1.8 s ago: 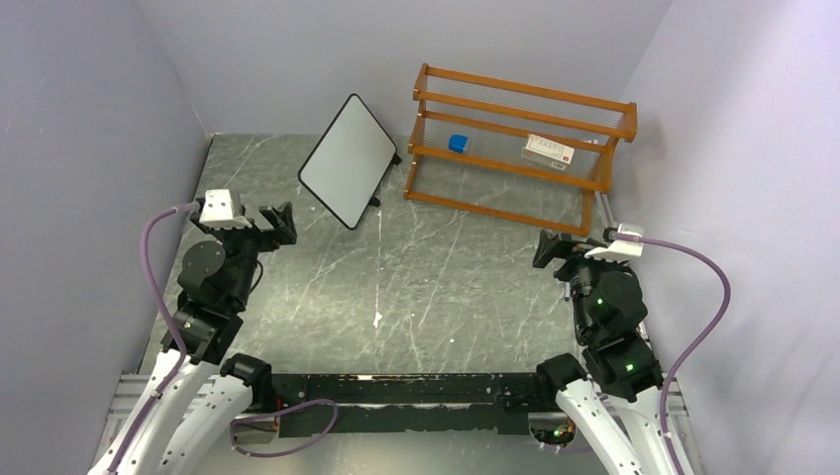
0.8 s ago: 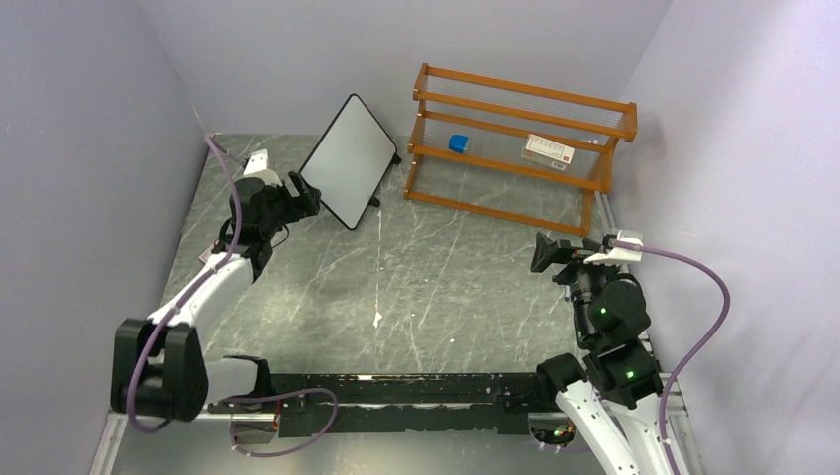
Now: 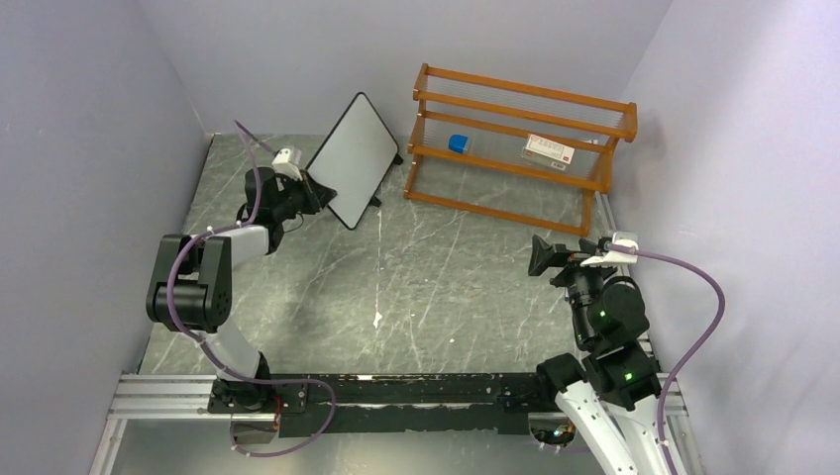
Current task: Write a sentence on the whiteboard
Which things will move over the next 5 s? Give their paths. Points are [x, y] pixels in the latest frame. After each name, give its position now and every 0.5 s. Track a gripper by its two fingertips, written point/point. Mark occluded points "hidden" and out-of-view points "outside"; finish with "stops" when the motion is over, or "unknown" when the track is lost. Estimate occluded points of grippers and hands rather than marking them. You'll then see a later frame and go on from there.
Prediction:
black-framed whiteboard: [353, 160] [356, 176] [355, 191] [351, 202] [346, 201] [344, 198] [356, 200] [334, 169] [370, 173] [368, 149] [373, 161]
robot's left gripper: [337, 193]/[337, 193] [337, 200]/[338, 200] [332, 221]/[332, 221] [327, 231]/[327, 231] [317, 239]/[318, 239] [316, 225]/[317, 225] [329, 230]/[329, 230] [316, 202]/[317, 202] [357, 201]/[357, 201] [359, 180]/[360, 180] [368, 190]/[369, 189]
robot's right gripper: [536, 235]/[580, 237] [537, 235]/[580, 237] [536, 237]/[580, 238] [533, 237]/[577, 237] [528, 238]/[572, 236] [526, 238]/[569, 236] [512, 238]/[553, 233] stops

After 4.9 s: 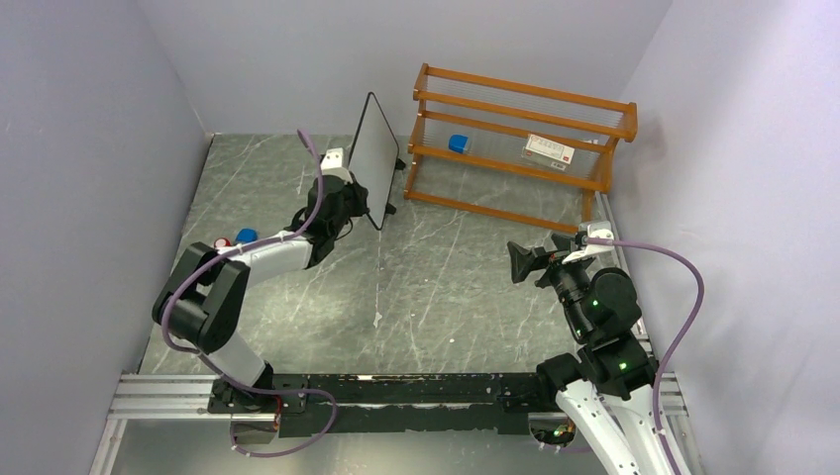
black-framed whiteboard: [374, 160] [369, 165] [360, 182] [358, 162] [370, 161] [373, 165] [369, 165] [369, 165] [369, 165] [369, 171] [351, 196]
robot's left gripper: [368, 190]/[368, 190] [358, 195]/[359, 195] [345, 209]/[346, 209] [344, 193]/[345, 193] [359, 191]/[360, 191] [350, 179]/[364, 179] [305, 174]/[326, 169] [320, 207]/[334, 200] [353, 192]/[363, 187] [361, 211]/[367, 210] [337, 243]/[341, 241]

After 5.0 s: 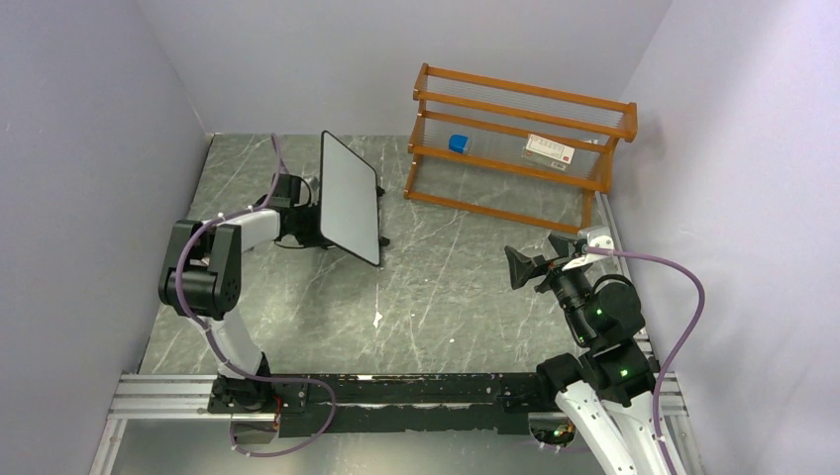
black-framed whiteboard: [349, 198] [327, 205] [314, 209] [314, 209] [314, 209] [312, 213] [297, 224] [290, 225] [290, 223] [304, 224] [352, 233]
robot's left gripper: [331, 245]/[336, 243] [283, 243]/[296, 239] [236, 215]/[263, 204] [297, 209]/[326, 208] [349, 241]/[372, 249] [353, 251]/[373, 259] [315, 276]/[337, 281] [310, 273]/[329, 269] [298, 286]/[317, 276] [304, 283]/[309, 280] [348, 294]/[353, 293]

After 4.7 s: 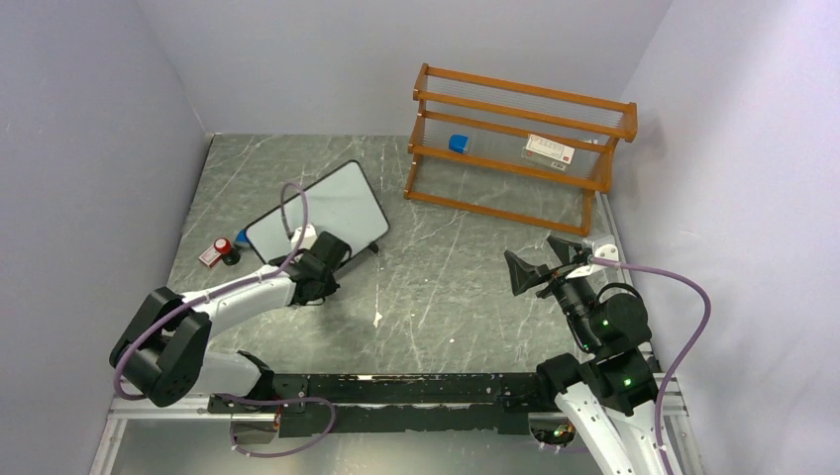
black-framed whiteboard: [316, 224] [383, 240] [423, 260] stops
white marker pen: hidden hidden hidden hidden [567, 278] [567, 278] [567, 278] [567, 278] [567, 278] [557, 271] [545, 267]
robot's left gripper: [321, 287]/[326, 286] [371, 299]/[376, 298] [401, 313]/[406, 312] [397, 311]/[418, 310] [362, 251]/[402, 253] [303, 203]/[343, 203] [286, 223]/[327, 226] [282, 228]/[324, 231] [283, 228]/[325, 232] [282, 229]/[324, 232] [290, 228]/[331, 233]
robot's right gripper: [507, 250]/[547, 235] [507, 250]/[547, 236] [508, 250]/[549, 236] [508, 249]/[549, 236] [505, 223]/[546, 219] [511, 234]/[552, 242] [549, 254]/[582, 277] [554, 260]/[578, 280] [558, 277]/[571, 287] [557, 273]/[561, 275] [541, 270]/[543, 272]

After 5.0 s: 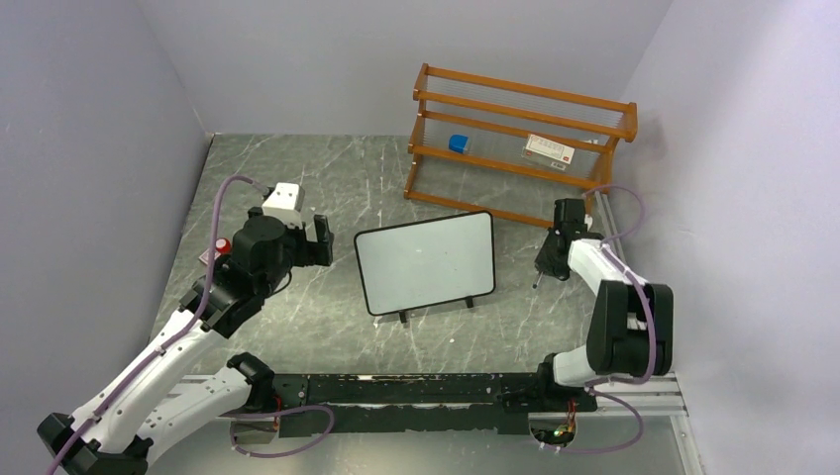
white marker pen: [543, 266] [537, 234] [489, 231] [437, 245] [398, 250] stops
blue marker cap: hidden [546, 206] [487, 198] [423, 214] [383, 227] [382, 227] [378, 230] [367, 230] stops
robot's left gripper: [291, 228]/[332, 233] [320, 214]/[357, 224] [353, 221]/[382, 226] [374, 220]/[398, 216] [372, 219]/[395, 214] [375, 222]/[386, 219] [382, 222]/[383, 222] [369, 223]/[370, 222] stops
robot's right gripper: [541, 269]/[544, 271] [535, 234]/[538, 235] [488, 232]/[491, 231] [430, 248]/[432, 246] [397, 255]/[399, 253] [396, 251]/[398, 249] [392, 253]/[395, 251] [395, 256]/[409, 249] [385, 258]/[400, 252] [382, 254]/[394, 249] [381, 253]/[392, 249]

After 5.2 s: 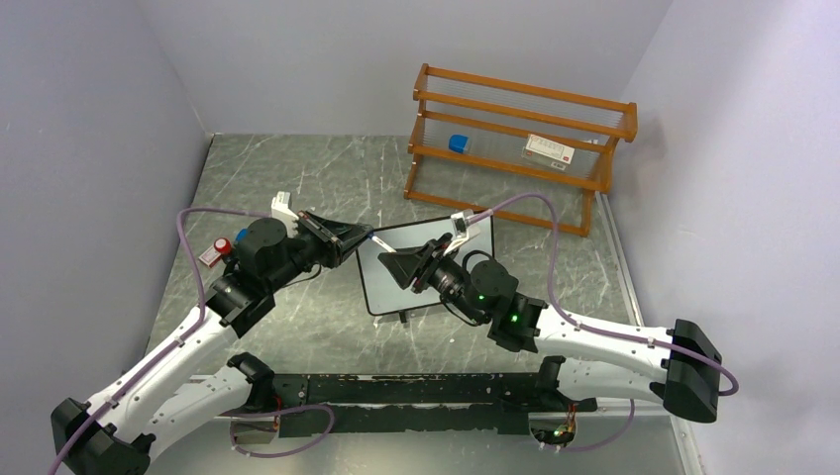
white marker pen: [391, 251] [390, 251] [390, 253] [397, 254] [410, 255] [418, 252] [420, 253] [420, 255] [421, 255] [427, 255] [430, 255]
blue marker cap: [366, 232] [365, 234] [366, 237] [359, 233] [343, 222] hidden hidden [321, 275] stops
robot's left gripper: [369, 227]/[369, 226] [368, 229]/[368, 227] [368, 230]/[368, 228] [364, 227]/[364, 226] [337, 217]/[337, 216] [318, 238]/[319, 237] [313, 268]/[315, 268] [310, 277]/[317, 277] [295, 257]/[327, 254] [292, 215]/[325, 213] [326, 214]/[344, 220]
robot's right gripper: [381, 254]/[391, 250] [382, 252]/[389, 249] [385, 251]/[388, 250] [399, 258]/[401, 256] [416, 262]/[418, 261] [423, 256]/[426, 254] [423, 257]/[426, 255] [421, 258]/[424, 257] [422, 255]/[426, 254] [428, 256]/[431, 255] [431, 256]/[435, 254]

